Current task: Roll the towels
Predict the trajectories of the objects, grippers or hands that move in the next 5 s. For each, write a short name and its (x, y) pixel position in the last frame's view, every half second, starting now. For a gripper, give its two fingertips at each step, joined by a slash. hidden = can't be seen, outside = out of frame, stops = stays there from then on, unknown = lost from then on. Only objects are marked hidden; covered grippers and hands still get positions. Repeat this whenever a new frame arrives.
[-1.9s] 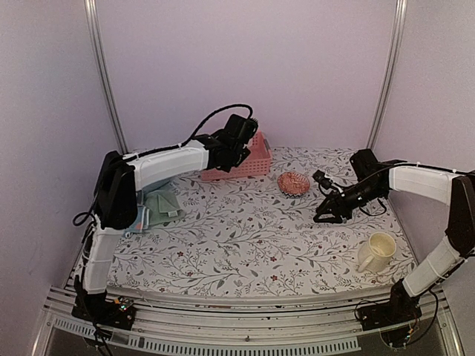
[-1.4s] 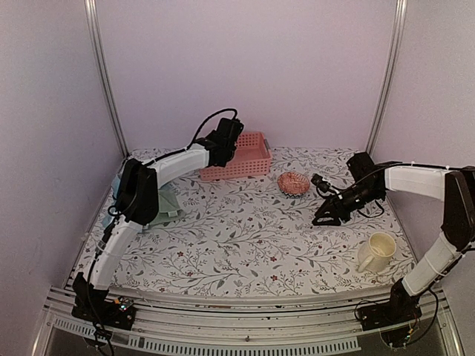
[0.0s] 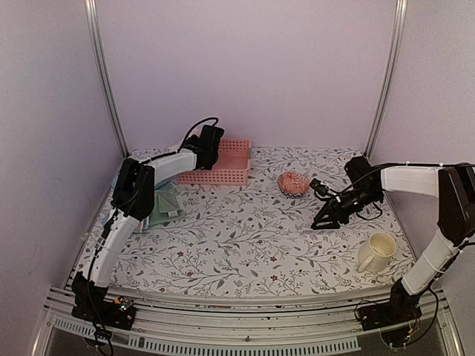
pink plastic basket: (214, 162) (214, 162) (212, 165) (207, 165) (204, 165) stops
rolled pink towel: (183, 151) (186, 154) hidden hidden hidden (183, 161) stops
robot's left gripper: (186, 143)/(189, 147) (192, 151)/(195, 155) (193, 163)/(197, 166) (182, 164)/(188, 166) (179, 160)/(193, 164) (193, 145)/(205, 147) (205, 162)/(209, 162) (190, 162)/(195, 162) (183, 136)/(206, 136) (179, 119)/(205, 123) (129, 174)/(152, 175)
robot's right gripper: (313, 227)/(315, 221) (313, 229)/(315, 223) (313, 231)/(315, 226) (313, 233)/(315, 228) (313, 235)/(315, 230) (313, 236)/(316, 231) (313, 237)/(316, 231) (313, 238)/(315, 233) (313, 225)/(316, 219) (318, 182)/(327, 168) (322, 200)/(329, 189)

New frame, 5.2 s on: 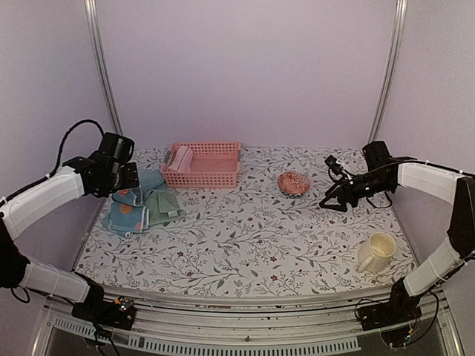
blue and orange polka-dot towel: (127, 207) (127, 207) (126, 204) (171, 175) (227, 245) (227, 245) (227, 245) (227, 245) (237, 242) (246, 238) (248, 237)
robot's left gripper: (113, 180)/(134, 176) (113, 193)/(129, 189) (112, 166)/(112, 166) (212, 104)/(212, 104) (262, 206)/(275, 219) (189, 215)/(204, 220) (173, 221)/(189, 224) (168, 217)/(184, 220) (169, 217)/(184, 220) (192, 227)/(200, 232) (205, 262)/(213, 269)
robot's right gripper: (320, 204)/(326, 195) (320, 207)/(325, 198) (320, 210)/(324, 201) (321, 194)/(325, 185) (330, 191)/(336, 181) (303, 240)/(302, 226) (290, 292)/(284, 275) (286, 282)/(283, 272) (308, 258)/(308, 257) (325, 236)/(325, 236) (324, 226)/(324, 225)

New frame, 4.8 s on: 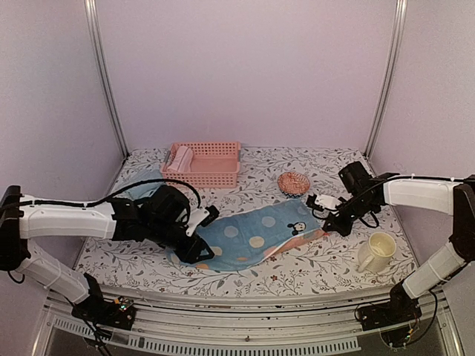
blue and orange polka-dot towel: (247, 237) (249, 237) (249, 235) (252, 228) (264, 203) (271, 235) (266, 242) stops
robot's left gripper: (206, 249)/(213, 257) (210, 263)/(217, 271) (213, 266)/(213, 267) (215, 240)/(215, 240) (211, 204)/(211, 204) (215, 224)/(215, 224) (207, 205)/(218, 204) (207, 205)/(218, 210) (210, 213)/(220, 219) (215, 236)/(223, 246) (213, 238)/(219, 247)
robot's right gripper: (325, 228)/(325, 228) (323, 225)/(323, 224) (322, 224)/(322, 224) (323, 218)/(323, 218) (336, 169)/(336, 168) (340, 185)/(340, 184) (327, 193)/(332, 188) (323, 204)/(329, 202) (321, 211)/(322, 210) stops

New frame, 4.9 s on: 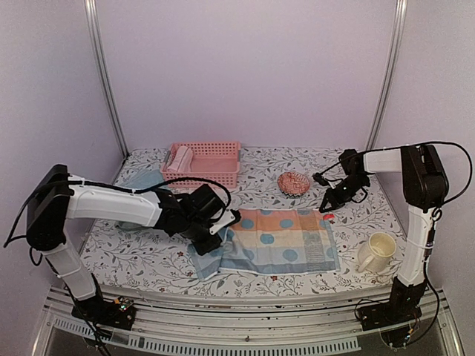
blue and orange polka-dot towel: (266, 243) (266, 243) (266, 243) (266, 243) (262, 197) (255, 184) (261, 225) (262, 233) (265, 230) (266, 232) (263, 237)
robot's left gripper: (212, 238)/(218, 247) (219, 239)/(222, 246) (219, 240)/(221, 247) (216, 231)/(216, 231) (183, 175)/(183, 175) (158, 156)/(158, 156) (173, 203)/(173, 203) (186, 205)/(186, 205) (178, 203)/(185, 203) (196, 247)/(196, 247) (197, 268)/(197, 268)
robot's right gripper: (322, 210)/(322, 210) (322, 210)/(322, 210) (321, 210)/(322, 210) (321, 209)/(322, 209) (343, 164)/(343, 164) (362, 136)/(362, 136) (359, 184)/(359, 184) (327, 193)/(328, 192) (333, 196)/(339, 194) (332, 226)/(336, 221) (336, 235)/(339, 230)

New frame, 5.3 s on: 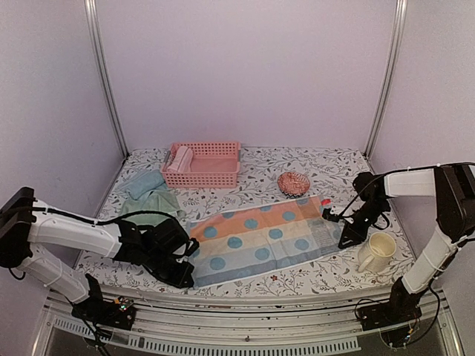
robot's left gripper: (191, 287)/(191, 287) (185, 294)/(185, 294) (174, 256)/(181, 256) (178, 221)/(186, 220) (184, 220)/(191, 219) (185, 216)/(193, 215) (193, 215)/(199, 214) (196, 219)/(200, 218) (197, 219)/(200, 220) (194, 212)/(194, 212) (188, 197)/(188, 197)
robot's right gripper: (340, 246)/(342, 241) (346, 253)/(347, 249) (347, 231)/(348, 224) (336, 198)/(340, 195) (325, 202)/(328, 200) (326, 201)/(327, 201) (326, 201)/(326, 201) (326, 201)/(326, 201) (326, 201)/(326, 201) (326, 196)/(327, 195) (328, 180)/(328, 179)

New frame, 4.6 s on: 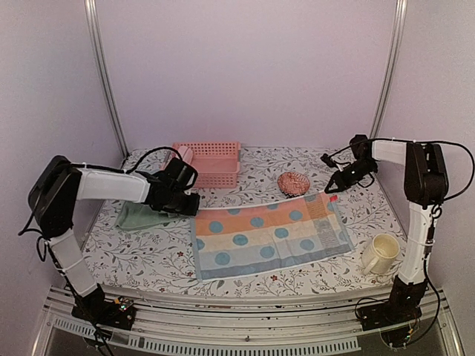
robot's left gripper: (193, 208)/(193, 208) (188, 197)/(188, 197) (191, 202)/(191, 202) (191, 219)/(191, 219) (195, 232)/(195, 232) (196, 247)/(196, 247) (196, 243)/(196, 243) (192, 261)/(195, 263) (194, 237)/(200, 240) (204, 245)/(204, 245) (196, 243)/(196, 243)
robot's right gripper: (327, 191)/(327, 191) (327, 182)/(328, 181) (330, 192)/(331, 192) (336, 203)/(337, 202) (338, 212)/(338, 211) (339, 214)/(339, 213) (341, 215)/(342, 215) (345, 234)/(346, 230) (349, 220)/(353, 208) (334, 210)/(337, 206) (331, 217)/(333, 215)

